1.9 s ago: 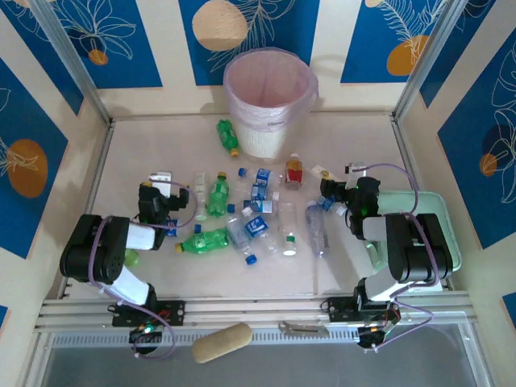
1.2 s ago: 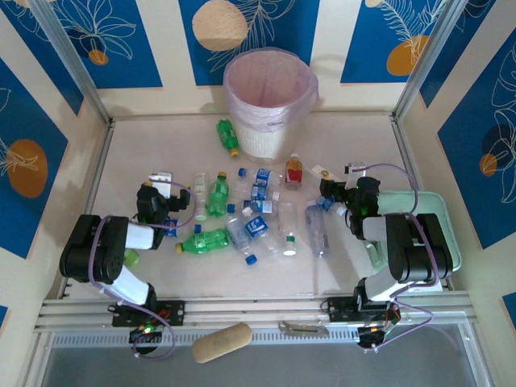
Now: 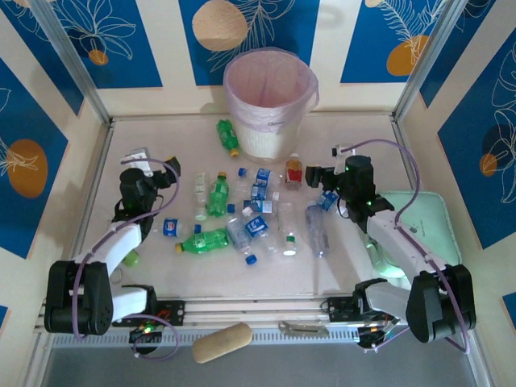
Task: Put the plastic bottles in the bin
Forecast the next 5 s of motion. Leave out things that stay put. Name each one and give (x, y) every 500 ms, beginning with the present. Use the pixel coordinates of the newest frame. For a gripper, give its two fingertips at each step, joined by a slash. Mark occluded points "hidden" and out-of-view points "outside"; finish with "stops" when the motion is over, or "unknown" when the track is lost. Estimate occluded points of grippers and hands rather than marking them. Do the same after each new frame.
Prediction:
bluish clear plastic bottle: (317, 230) (317, 230) (317, 230) (318, 230) (309, 171) (301, 113) (288, 90) (271, 90) (258, 90) hidden hidden
robot's left gripper: (143, 165)/(170, 158) (177, 182)/(201, 173) (176, 195)/(199, 184) (171, 199)/(195, 187) (165, 199)/(188, 185) (168, 204)/(190, 191) (166, 209)/(189, 199) (167, 214)/(190, 204) (167, 214)/(190, 204) (175, 193)/(196, 182) (192, 158)/(210, 145)
robot's right gripper: (313, 168)/(341, 166) (310, 208)/(333, 210) (309, 229)/(331, 230) (311, 231)/(326, 231) (308, 206)/(321, 207) (296, 119)/(307, 122) (275, 60)/(285, 63) (262, 68)/(274, 71) (257, 64)/(279, 69) (268, 105)/(294, 104) (301, 173)/(327, 178)

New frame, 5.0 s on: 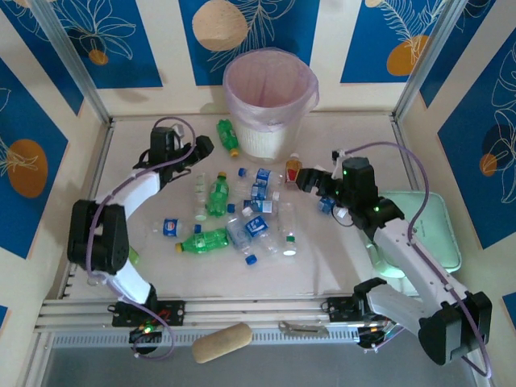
green plastic bottle: (228, 136) (228, 136) (230, 136) (225, 136) (218, 138) (211, 134) (209, 96) (245, 58) (260, 50) hidden hidden
robot's left gripper: (193, 157)/(211, 145) (210, 143)/(226, 132) (219, 140)/(235, 130) (217, 145)/(233, 138) (213, 145)/(225, 142) (204, 146)/(216, 143) (197, 111)/(211, 108) (237, 65)/(249, 62) (255, 74)/(266, 71) (250, 72)/(272, 66) (245, 65)/(268, 59)
robot's right gripper: (301, 174)/(327, 178) (311, 188)/(334, 197) (315, 182)/(338, 192) (324, 181)/(346, 193) (327, 180)/(349, 192) (327, 180)/(348, 192) (326, 180)/(346, 193) (327, 183)/(347, 196) (330, 189)/(349, 202) (331, 192)/(351, 205) (331, 193)/(351, 206)

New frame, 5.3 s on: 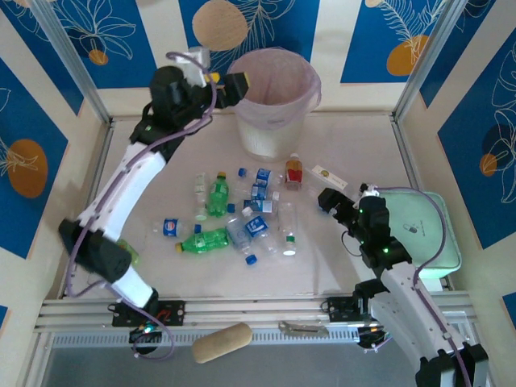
clear bottle with green neck label: (288, 227) (288, 227) (288, 227) (287, 227) (287, 227) (292, 219) (299, 193) (307, 120) (302, 72) (279, 59) (268, 81)
robot's left gripper: (219, 76)/(245, 75) (192, 162)/(218, 160) (195, 194)/(218, 186) (192, 199)/(215, 191) (191, 200)/(214, 192) (192, 201)/(215, 192) (193, 200)/(215, 190) (193, 199)/(215, 190) (181, 206)/(205, 197) (178, 208)/(202, 200) (176, 209)/(201, 201)
robot's right gripper: (325, 192)/(345, 205) (297, 201)/(320, 210) (282, 217)/(309, 222) (273, 216)/(299, 213) (278, 221)/(299, 217) (280, 220)/(296, 217) (297, 187)/(312, 188) (319, 118)/(331, 124) (300, 42)/(310, 47) (276, 47)/(285, 52) (268, 53)/(285, 60)

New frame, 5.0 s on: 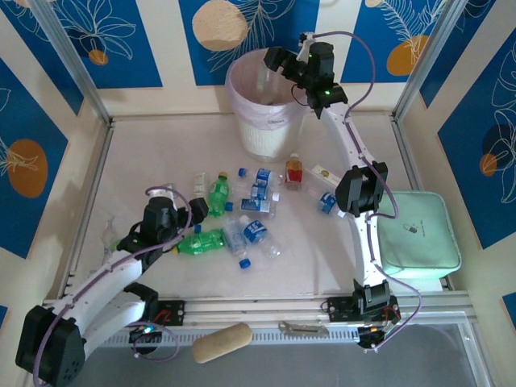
blue-label bottle with white cap: (326, 202) (326, 202) (326, 202) (326, 202) (326, 202) (325, 203) (326, 207) (329, 216) (329, 221) stops
robot's left gripper: (176, 209)/(201, 201) (177, 210)/(201, 202) (184, 208)/(208, 201) (197, 203)/(219, 195) (207, 199)/(228, 190) (208, 199)/(229, 190) (209, 199)/(230, 190) (209, 198)/(230, 190) (209, 200)/(230, 191) (208, 199)/(229, 191) (205, 199)/(226, 191)
robot's right gripper: (268, 53)/(285, 61) (266, 53)/(285, 61) (276, 75)/(297, 78) (296, 147)/(321, 147) (304, 183)/(331, 181) (302, 191)/(329, 187) (293, 202)/(320, 195) (297, 210)/(323, 202) (321, 200)/(348, 213) (325, 214)/(342, 238) (321, 215)/(335, 238)

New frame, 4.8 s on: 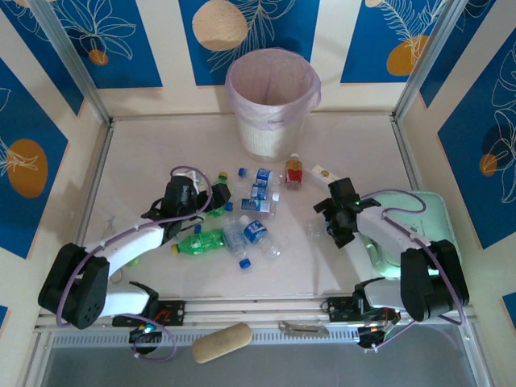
blue-label bottle with white cap: (331, 224) (331, 224) (331, 188) (317, 106) (291, 58) (276, 66) (272, 73) hidden hidden hidden hidden
robot's left gripper: (206, 198)/(227, 190) (202, 200)/(223, 191) (194, 199)/(216, 190) (180, 199)/(201, 187) (174, 205)/(196, 194) (172, 206)/(195, 195) (172, 206)/(195, 195) (179, 207)/(201, 197) (199, 195)/(220, 188) (212, 190)/(233, 183) (212, 191)/(233, 183)
robot's right gripper: (321, 213)/(337, 237) (324, 218)/(333, 233) (324, 194)/(334, 206) (311, 100)/(324, 106) (278, 46)/(293, 49) (267, 75)/(281, 77) (260, 71)/(285, 74) (283, 80)/(309, 83) (310, 148)/(335, 151) (321, 165)/(346, 167) (313, 173)/(338, 172)

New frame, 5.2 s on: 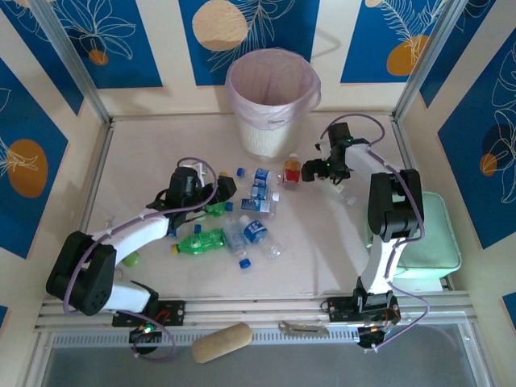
clear bottle with cream label: (331, 184) (326, 190) (324, 192) (324, 180) (327, 126) (306, 76) (287, 54) (268, 74) (256, 92) (266, 102) (268, 106)
robot's left gripper: (212, 191)/(233, 184) (212, 194)/(233, 187) (210, 193)/(232, 186) (210, 193)/(231, 186) (206, 198)/(227, 192) (193, 200)/(215, 194) (182, 205)/(206, 198) (180, 205)/(203, 198) (178, 206)/(202, 199) (172, 206)/(195, 195) (155, 222)/(182, 209)
robot's right gripper: (308, 179)/(332, 176) (305, 191)/(327, 184) (309, 193)/(324, 188) (312, 178)/(326, 176) (318, 118)/(332, 121) (299, 49)/(310, 54) (280, 39)/(290, 44) (268, 48)/(283, 54) (266, 54)/(288, 62) (287, 76)/(315, 81) (313, 140)/(337, 150)

